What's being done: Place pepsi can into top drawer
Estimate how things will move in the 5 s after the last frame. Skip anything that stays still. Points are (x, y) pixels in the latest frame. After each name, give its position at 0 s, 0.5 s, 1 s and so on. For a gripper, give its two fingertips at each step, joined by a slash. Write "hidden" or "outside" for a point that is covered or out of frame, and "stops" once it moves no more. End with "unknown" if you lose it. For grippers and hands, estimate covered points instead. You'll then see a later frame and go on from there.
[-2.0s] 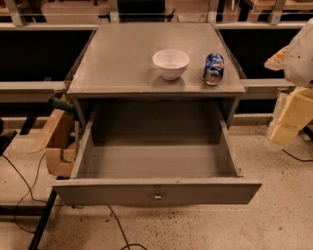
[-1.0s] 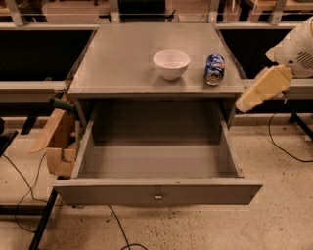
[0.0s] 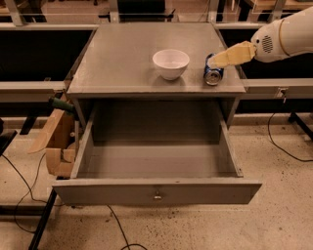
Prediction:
blue pepsi can: (214, 69) (214, 69) (214, 69) (214, 69) (213, 69) (212, 70) (211, 70) (207, 69) (207, 69) (225, 62) (238, 61)
robot gripper with yellow fingers: (209, 63)/(215, 59) (206, 64)/(211, 59) (203, 65)/(208, 60) (197, 65)/(202, 60) (195, 67)/(201, 61) (194, 70)/(202, 63) (193, 72)/(202, 64) (196, 73)/(209, 64) (199, 74)/(212, 64) (215, 66)/(229, 57) (228, 65)/(242, 56)

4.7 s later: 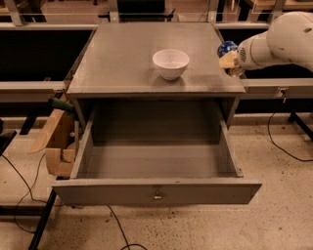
blue pepsi can: (231, 59) (242, 61) (240, 67) (228, 80) (223, 92) (219, 100) (204, 115) (193, 125) (182, 125) (172, 124) (162, 122)
robot gripper with yellow fingers: (221, 64)/(235, 55) (232, 66)/(245, 56) (233, 72)/(243, 62) (224, 86)/(231, 75) (220, 97)/(226, 86) (216, 104)/(222, 94) (202, 120)/(206, 109) (190, 128)/(195, 119) (178, 128)/(185, 119) (166, 126)/(175, 118) (155, 124)/(165, 117)

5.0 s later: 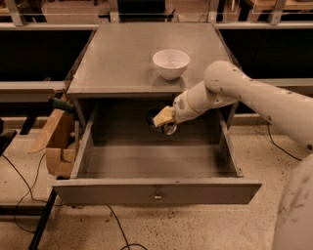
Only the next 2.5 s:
blue pepsi can: (162, 122) (161, 123) (160, 124) (158, 124) (155, 124) (153, 132)
robot gripper with yellow fingers: (155, 124)/(165, 117) (153, 125)/(164, 118) (151, 126)/(164, 119) (149, 126)/(161, 119) (147, 126)/(158, 119) (139, 124)/(151, 118)

